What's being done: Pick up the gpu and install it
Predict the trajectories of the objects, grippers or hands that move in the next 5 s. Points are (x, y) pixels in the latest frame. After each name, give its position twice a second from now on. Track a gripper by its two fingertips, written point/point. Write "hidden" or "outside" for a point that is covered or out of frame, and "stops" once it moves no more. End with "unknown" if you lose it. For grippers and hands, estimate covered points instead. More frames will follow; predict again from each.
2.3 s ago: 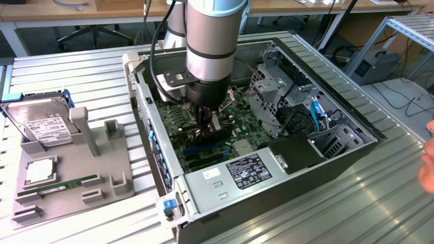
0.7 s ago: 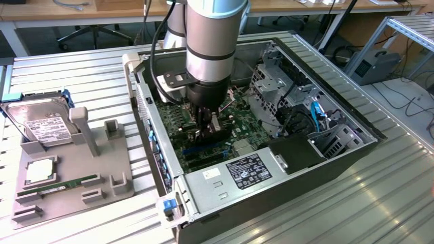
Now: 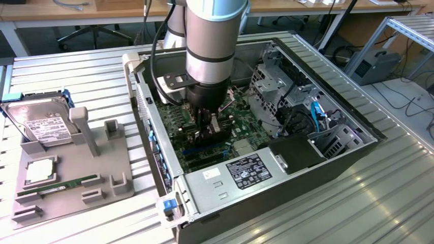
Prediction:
gripper: (201, 134)/(204, 140) (201, 134)/(203, 140) (201, 135)/(203, 140) (200, 133)/(204, 141) (200, 132)/(205, 142) (200, 127)/(205, 138) (200, 124)/(205, 135) (201, 125)/(204, 130) (202, 127)/(202, 127) (207, 125)/(207, 126) (212, 124)/(213, 124)

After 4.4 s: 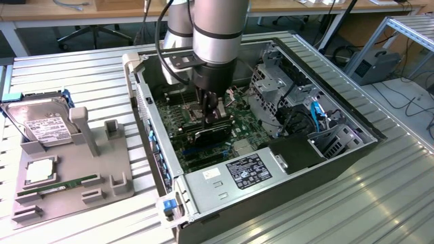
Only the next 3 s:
gripper: (206, 126)/(206, 126) (212, 124)/(212, 124) (215, 123)/(215, 124) (215, 123)/(215, 124) (215, 123)/(215, 124) (214, 123)/(215, 124) (210, 125)/(210, 125)

